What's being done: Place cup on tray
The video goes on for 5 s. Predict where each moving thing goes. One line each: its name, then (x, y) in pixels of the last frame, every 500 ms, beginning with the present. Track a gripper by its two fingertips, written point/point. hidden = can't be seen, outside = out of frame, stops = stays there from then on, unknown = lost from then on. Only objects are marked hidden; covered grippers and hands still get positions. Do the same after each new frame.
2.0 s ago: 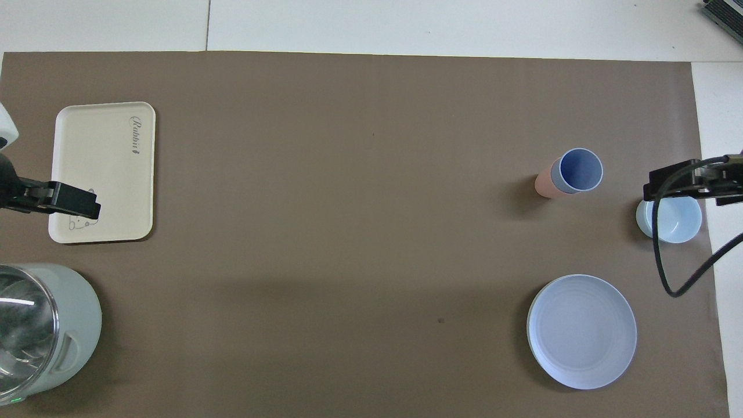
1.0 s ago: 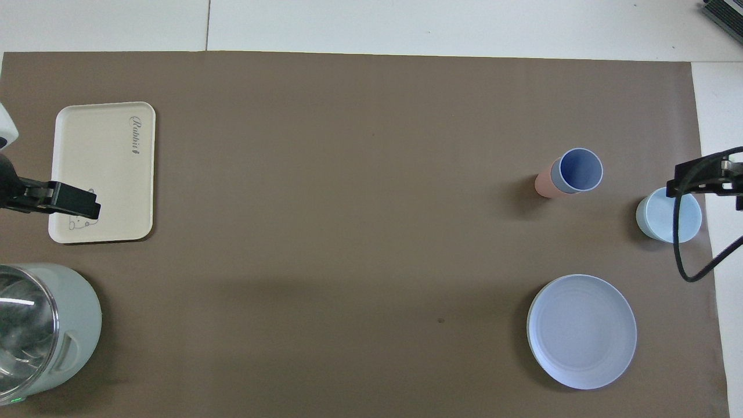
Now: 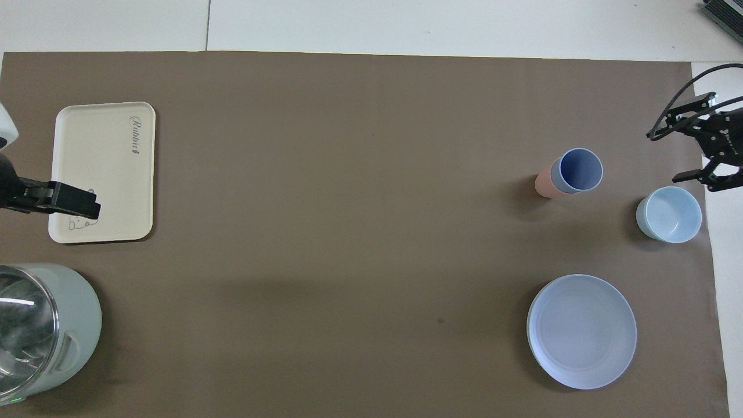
blue cup: (572, 173) (572, 173) (572, 173) (572, 173) (572, 173) (571, 174) (570, 175) (561, 174) (514, 174) (466, 173) (414, 185)
pink cup: (561, 179) (561, 179) (561, 179) (561, 179) (561, 179) (559, 180) (558, 180) (549, 179) (507, 178) (466, 178) (420, 189)
robot's left gripper: (93, 210)/(29, 205) (93, 210)/(29, 205) (93, 210)/(29, 205) (93, 210)/(29, 205) (93, 210)/(29, 205) (93, 210)/(29, 205) (93, 210)/(29, 205) (93, 210)/(29, 205) (93, 210)/(29, 206) (156, 196)/(96, 201) (290, 161)/(247, 194)
robot's right gripper: (675, 176)/(650, 134) (640, 173)/(631, 131) (614, 184)/(606, 145) (588, 190)/(580, 153) (571, 202)/(563, 166) (560, 205)/(554, 169) (548, 200)/(544, 166) (539, 199)/(535, 166) (520, 195)/(514, 161) (461, 194)/(456, 157) (417, 216)/(410, 176)

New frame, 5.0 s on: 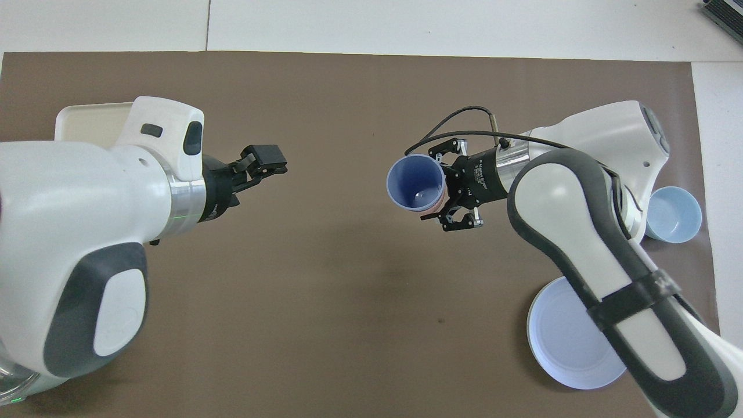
blue cup: (417, 185) (382, 189) (381, 188) (379, 177) (323, 161) (209, 158) (137, 160) (120, 170) (104, 181) stops
pink cup: (423, 188) (391, 193) (390, 192) (394, 187) (416, 180) (479, 164) (523, 161) (542, 172) (561, 184) (571, 187) (574, 194)
robot's left gripper: (282, 163)/(238, 195) (347, 180)/(311, 208) (363, 184)/(340, 202) (360, 185)/(357, 188) (307, 161)/(305, 163) (190, 155)/(188, 156) (72, 162)/(70, 164) (71, 179)/(69, 180) (80, 162)/(52, 170) (121, 166)/(70, 164) (169, 199)/(115, 195)
robot's right gripper: (422, 215)/(414, 176) (394, 218)/(387, 178) (392, 218)/(386, 178) (396, 211)/(390, 171) (411, 203)/(407, 163) (474, 183)/(475, 145) (521, 187)/(521, 152) (546, 203)/(545, 169) (550, 205)/(547, 172) (556, 206)/(554, 173) (559, 213)/(557, 180)

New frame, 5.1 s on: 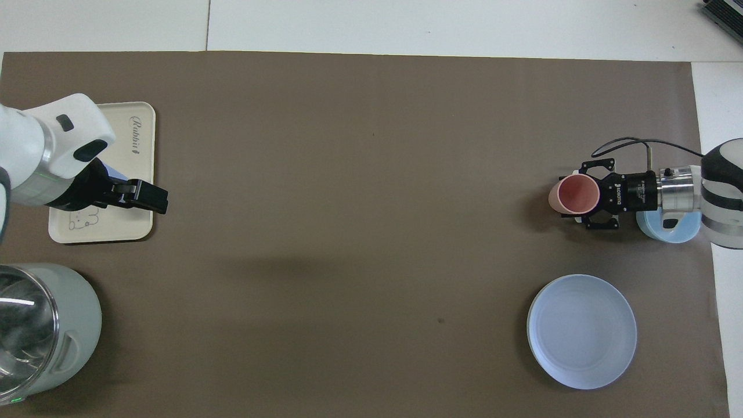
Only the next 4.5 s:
robot's left gripper: (162, 205)/(107, 201) (133, 208)/(73, 204) (115, 209)/(54, 205) (108, 209)/(46, 205) (108, 208)/(46, 203) (108, 208)/(45, 203) (108, 208)/(45, 203) (108, 206)/(45, 201) (109, 194)/(46, 192) (109, 194)/(46, 192)
robot's right gripper: (560, 213)/(558, 180) (574, 216)/(573, 177) (609, 210)/(606, 171) (652, 208)/(629, 172) (627, 203)/(580, 187) (629, 204)/(572, 198) (677, 185)/(614, 178) (690, 183)/(627, 175) (678, 190)/(615, 183) (678, 190)/(615, 185)

